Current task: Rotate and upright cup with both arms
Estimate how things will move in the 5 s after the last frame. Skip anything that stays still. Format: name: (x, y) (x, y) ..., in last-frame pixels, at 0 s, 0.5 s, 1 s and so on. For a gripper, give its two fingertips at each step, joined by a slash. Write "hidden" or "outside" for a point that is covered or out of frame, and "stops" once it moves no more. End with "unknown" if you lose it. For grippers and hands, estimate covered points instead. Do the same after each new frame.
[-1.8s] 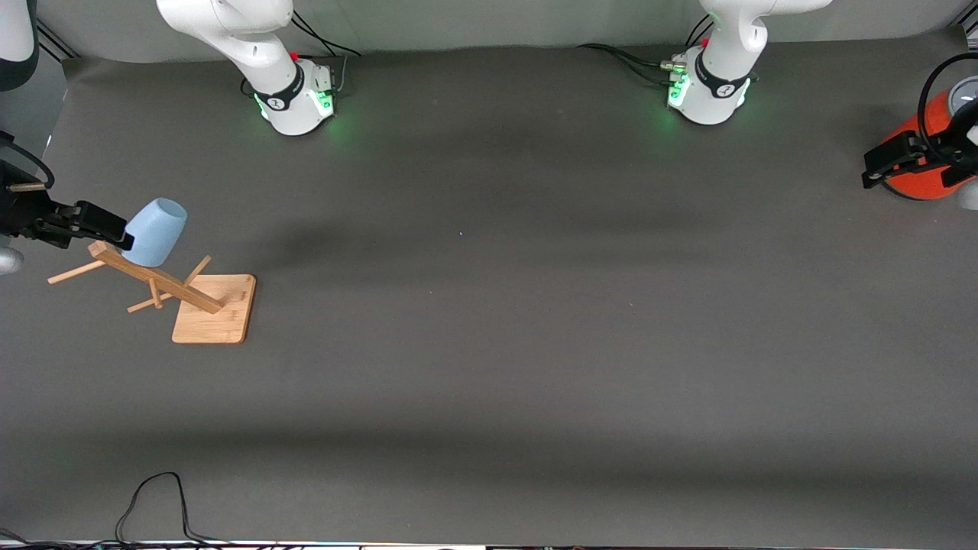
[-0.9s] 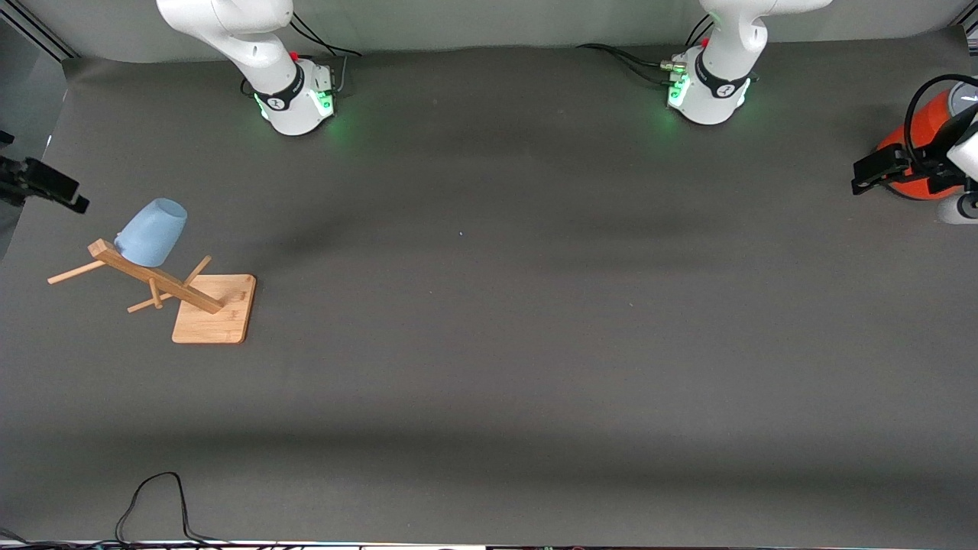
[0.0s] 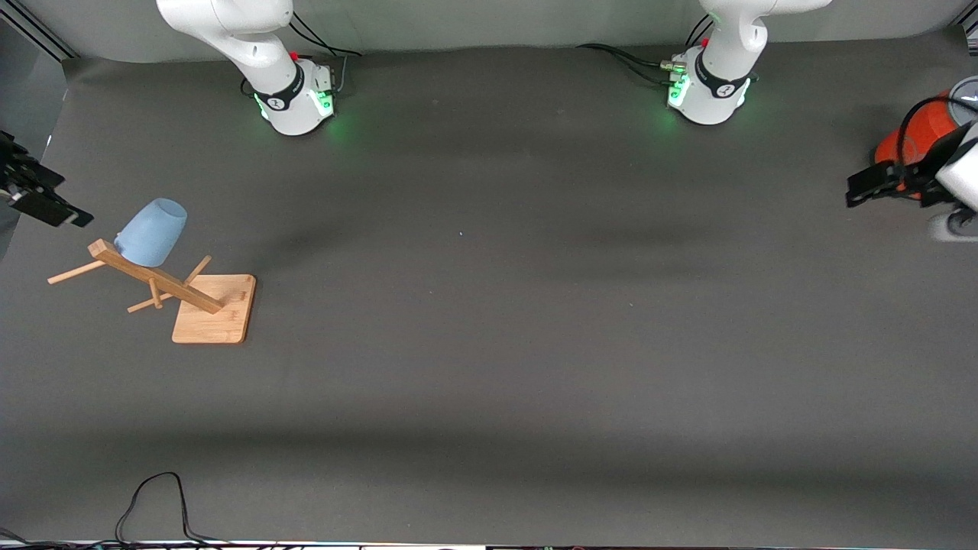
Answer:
light blue cup: (154, 231) (154, 231) (154, 231) (154, 232) (153, 229) (160, 196) (262, 155) (396, 179) (460, 213) (512, 243) (515, 252)
robot's left gripper: (853, 200)/(922, 200) (809, 221)/(868, 224) (774, 216)/(834, 220) (773, 213)/(832, 216) (773, 209)/(834, 212) (774, 205)/(835, 208) (756, 199)/(816, 204) (757, 192)/(817, 197) (756, 189)/(816, 195) (760, 177)/(820, 183) (764, 155)/(826, 161)
robot's right gripper: (59, 184)/(86, 220) (107, 205)/(128, 240) (139, 219)/(158, 251) (144, 221)/(162, 252) (146, 224)/(162, 251) (153, 188)/(172, 215) (249, 142)/(264, 174) (389, 163)/(399, 201) (477, 205)/(479, 242) (508, 230)/(508, 262) (509, 240)/(508, 270)

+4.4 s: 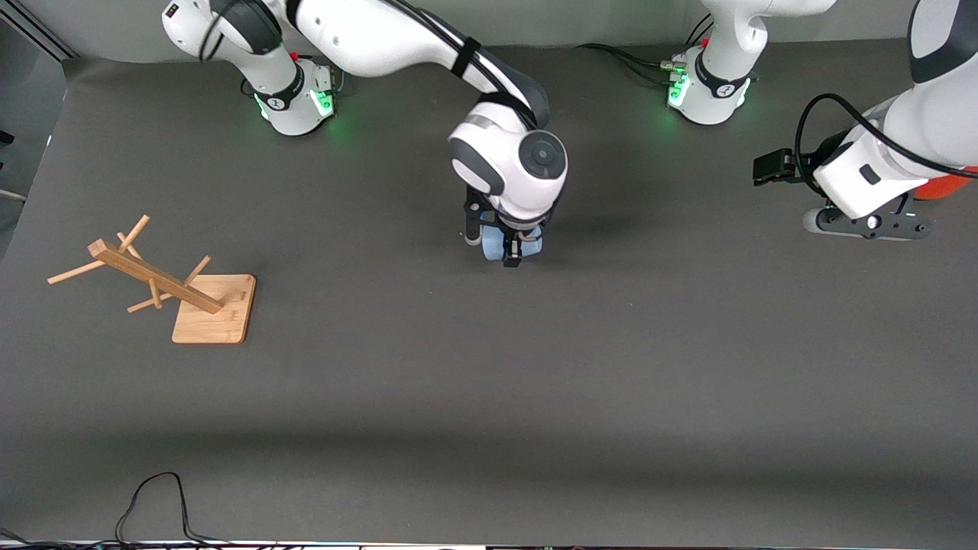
light blue cup: (512, 241) (514, 250) (518, 255) stops
robot's left gripper: (759, 179)/(819, 185) (764, 156)/(826, 163) (762, 154)/(823, 161) (760, 153)/(821, 160) (760, 155)/(821, 163) (762, 154)/(825, 161) (663, 161)/(724, 164) (566, 190)/(621, 187) (506, 218)/(550, 211) (487, 235)/(526, 228) (485, 248)/(520, 246)
robot's right gripper: (507, 226)/(506, 259) (508, 239)/(507, 270) (511, 240)/(510, 277) (514, 243)/(513, 280) (511, 217)/(511, 258) (432, 163)/(448, 212) (289, 153)/(326, 199) (132, 160)/(184, 188) (70, 206)/(128, 216) (64, 237)/(122, 241) (61, 244)/(119, 245)

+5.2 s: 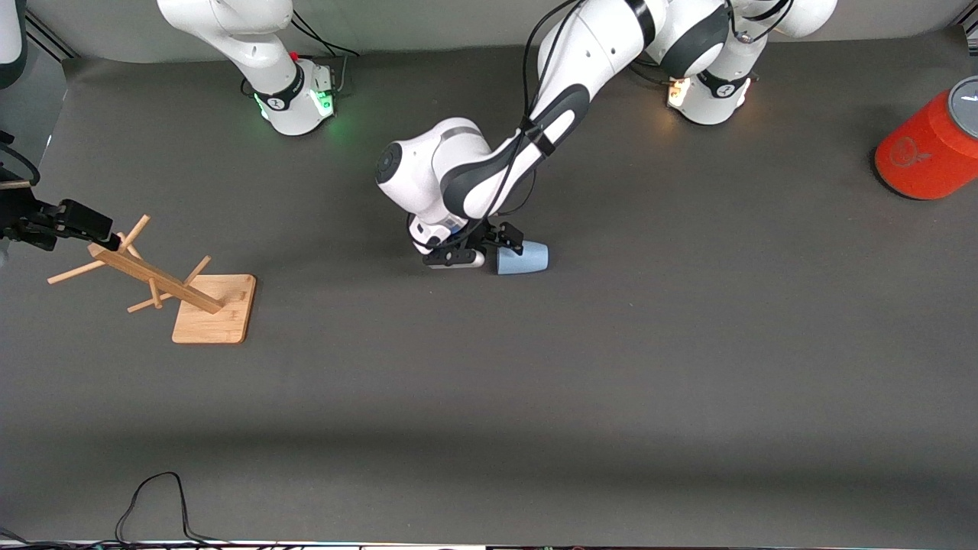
light blue cup: (523, 258) (523, 258) (522, 258) (511, 256) (505, 264) hidden (495, 293) (497, 281) (495, 272) (494, 263) (492, 255)
robot's left gripper: (486, 253)/(520, 251) (498, 261)/(527, 264) (510, 262)/(523, 265) (514, 262)/(517, 263) (527, 272)/(531, 272) (524, 295)/(528, 295) (511, 299)/(515, 300) (509, 287)/(512, 287) (503, 273)/(507, 274) (499, 266)/(507, 266) (488, 263)/(525, 266)

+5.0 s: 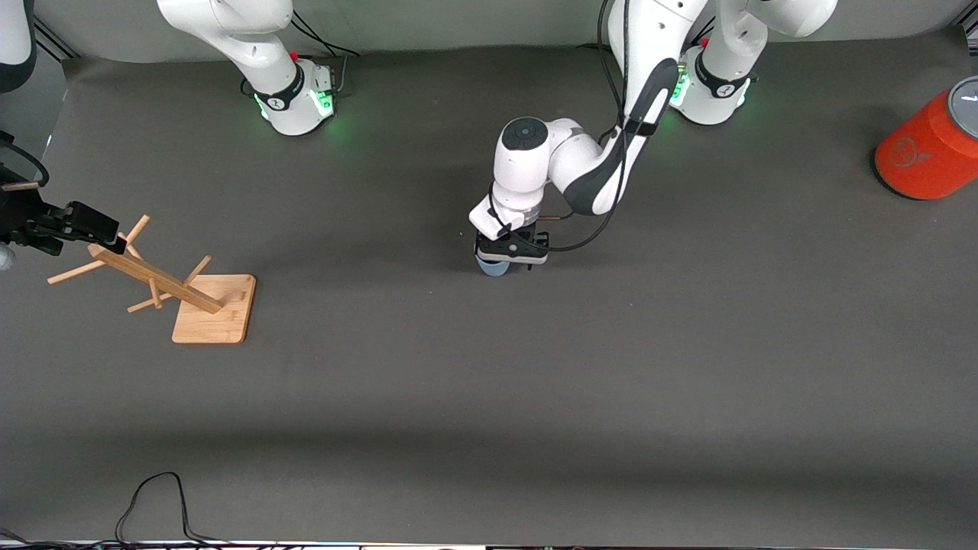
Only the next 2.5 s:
robot's left gripper: (489, 263)/(524, 266) (497, 264)/(539, 265) (522, 258)/(569, 256) (576, 266)/(629, 265) (681, 273)/(739, 271) (788, 245)/(850, 242)

